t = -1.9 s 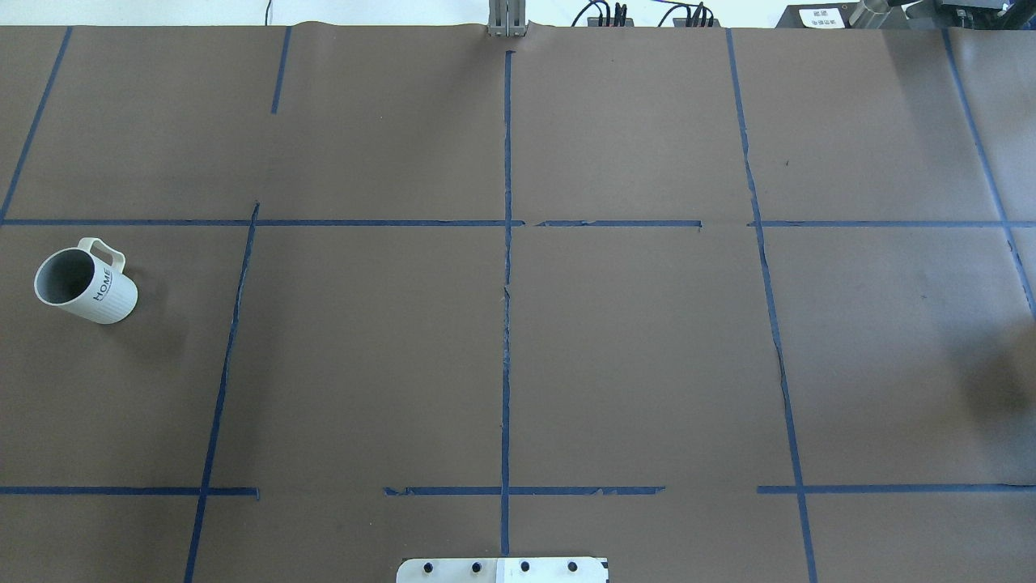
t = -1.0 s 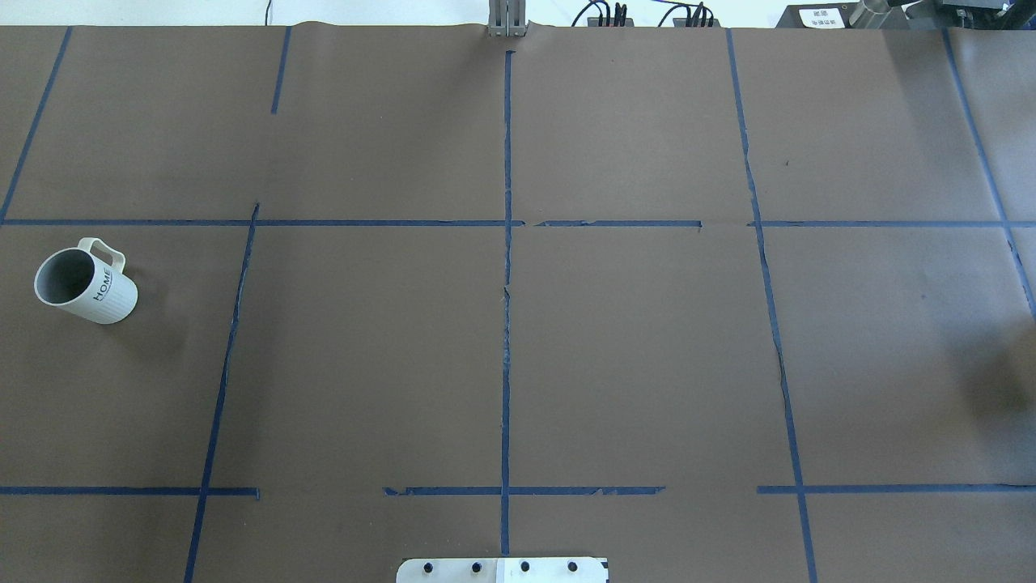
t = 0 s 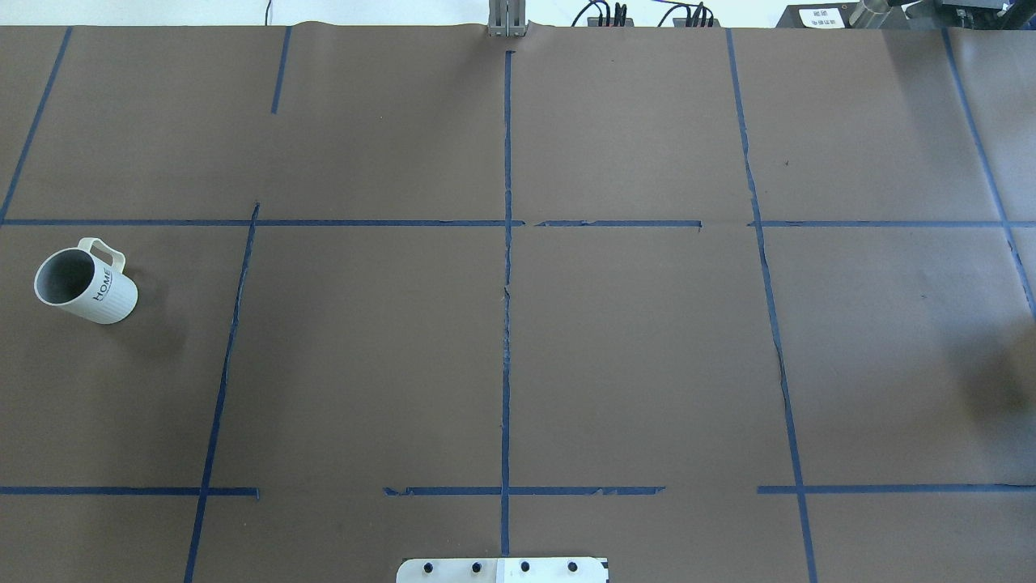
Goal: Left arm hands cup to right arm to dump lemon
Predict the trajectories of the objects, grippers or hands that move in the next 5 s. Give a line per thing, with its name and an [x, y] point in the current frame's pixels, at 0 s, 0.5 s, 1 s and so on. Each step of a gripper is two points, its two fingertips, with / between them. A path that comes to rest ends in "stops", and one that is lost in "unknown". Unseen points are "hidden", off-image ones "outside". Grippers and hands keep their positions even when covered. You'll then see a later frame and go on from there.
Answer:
white mug: [87, 283] [88, 283] [89, 283] [90, 283] [95, 279] [111, 259] [171, 224] [255, 227] [331, 238] [385, 243] [421, 225]
robot's left gripper: outside outside/[11, 266] outside/[55, 282] [19, 285]/[65, 286] [56, 282]/[58, 282] [69, 262]/[71, 262] [124, 224]/[126, 223] [217, 226]/[219, 225] [296, 251]/[299, 249] [351, 255]/[354, 253] [398, 235]/[400, 233]
robot's right gripper: outside outside outside outside outside outside outside [992, 212]/[1029, 179] [864, 200]/[891, 164] [740, 202]/[776, 159] [610, 215]/[653, 169]

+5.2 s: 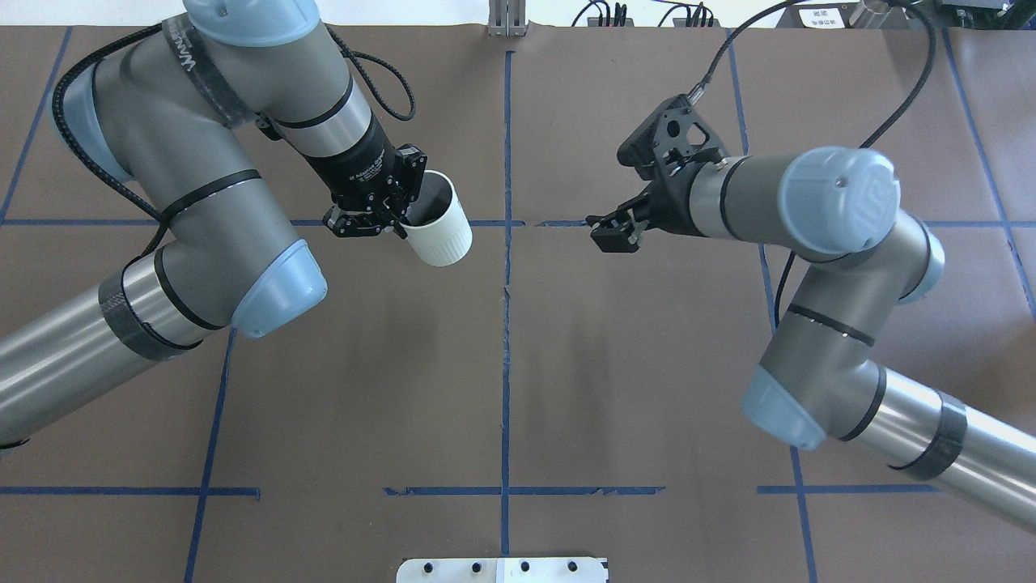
white mug: [434, 219] [452, 219] [468, 223] [492, 235] [509, 241] stops
robot's left gripper: [406, 232]/[408, 230] [422, 234]/[424, 232] [436, 242]/[438, 239] [465, 256]/[468, 254] [482, 265]/[485, 262] [484, 265]/[487, 263] [485, 266]/[489, 262] [461, 277]/[505, 240] [438, 274]/[500, 221] [434, 274]/[496, 220] [387, 246]/[450, 192]
robot's right gripper: [572, 225]/[618, 179] [504, 262]/[554, 215] [491, 283]/[541, 234] [488, 283]/[538, 234] [488, 282]/[537, 234] [488, 281]/[536, 234] [486, 277]/[531, 234] [488, 276]/[534, 234] [491, 277]/[536, 234] stops

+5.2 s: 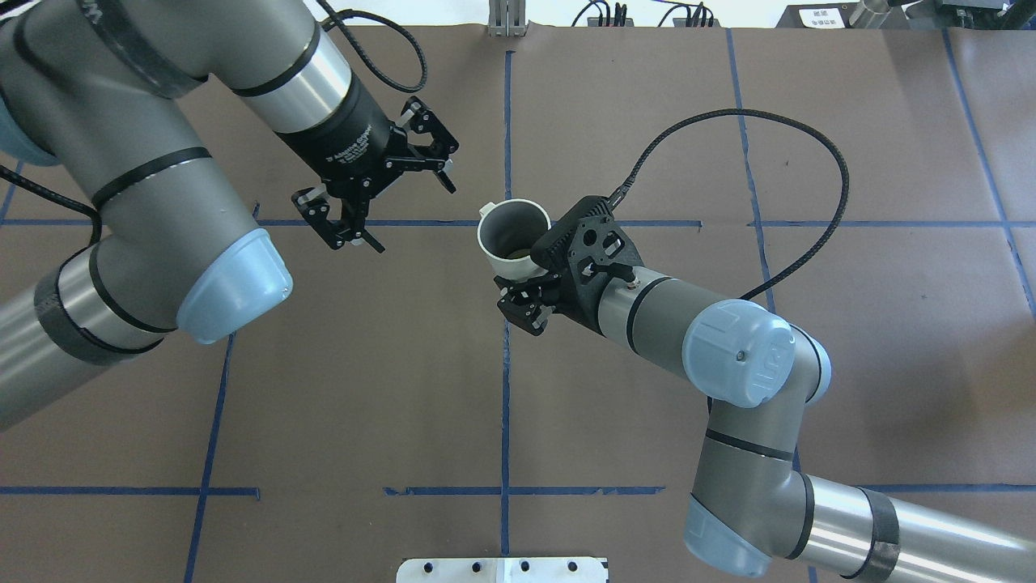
white mug: [516, 241] [568, 207] [638, 175] [792, 200] [933, 222] [1008, 236] hidden hidden hidden hidden hidden
robot's left gripper: [352, 245]/[418, 194] [282, 275]/[353, 243] [240, 283]/[311, 269] [235, 290]/[307, 279] stops
robot's right gripper: [502, 276]/[546, 234] [548, 243]/[594, 206] [634, 202]/[685, 182] [771, 217]/[820, 206] [892, 237]/[933, 230] [994, 235]/[1017, 240] outside outside outside outside outside

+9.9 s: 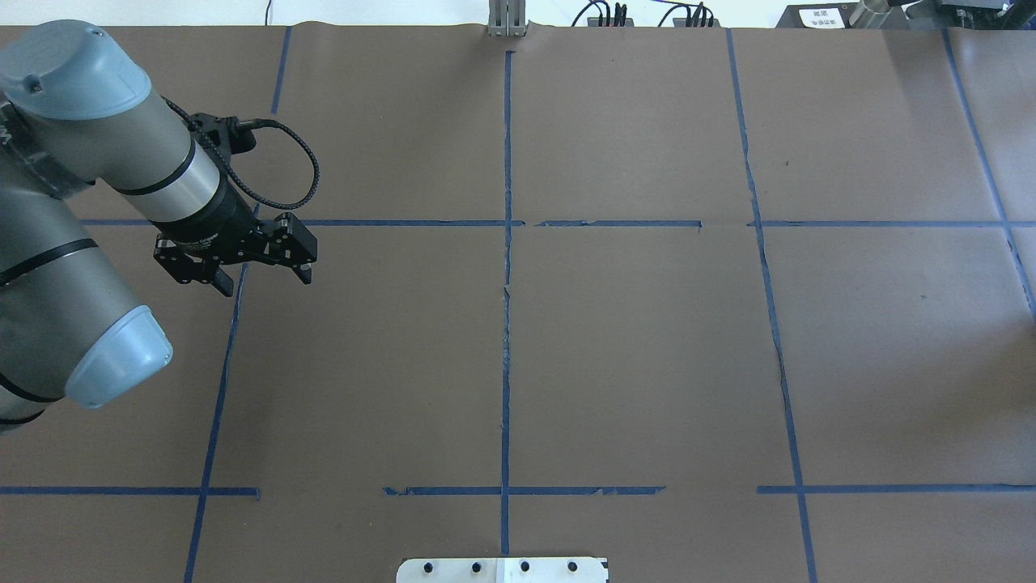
white mug: hidden hidden hidden [1018, 95] [869, 115] [695, 156] [571, 189] [520, 199] [500, 216] [492, 226] [483, 229]
robot's left gripper: [236, 291]/[307, 279] [235, 291]/[306, 279] [235, 291]/[306, 280] [237, 291]/[308, 280] [242, 290]/[313, 278] [256, 287]/[328, 276] [300, 274]/[371, 253] [362, 248]/[430, 216] [393, 234]/[458, 201] [402, 245]/[466, 213] [414, 256]/[475, 227]
robot's right gripper: outside outside outside [1029, 91]/outside [854, 127]/[890, 109] [648, 186]/[690, 165] [544, 220]/[593, 194] [495, 223]/[545, 195] [481, 243]/[531, 215] [469, 255]/[519, 226] [461, 254]/[512, 225]

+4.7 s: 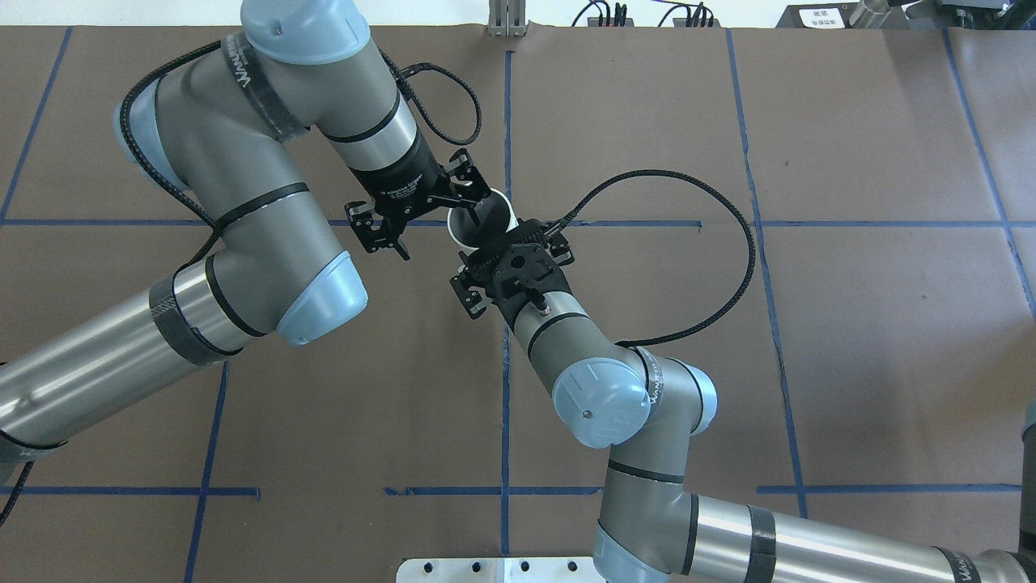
white mug: [484, 228] [482, 231] [479, 236] [477, 240] [477, 241] [479, 240] [480, 238] [478, 240] [469, 233] [443, 209] [418, 198]
robot's left gripper: [409, 252]/[473, 222] [416, 257]/[474, 229] [418, 257]/[476, 229] [422, 256]/[475, 231] [443, 251]/[457, 244] [445, 251]/[454, 247] [448, 250]/[451, 248] [445, 250]/[448, 249] [439, 243]/[442, 241] [409, 211]/[412, 209] [325, 209]/[328, 208]
robot's right gripper: [464, 254]/[514, 225] [460, 256]/[511, 226] [457, 261]/[507, 231] [455, 267]/[505, 236] stops

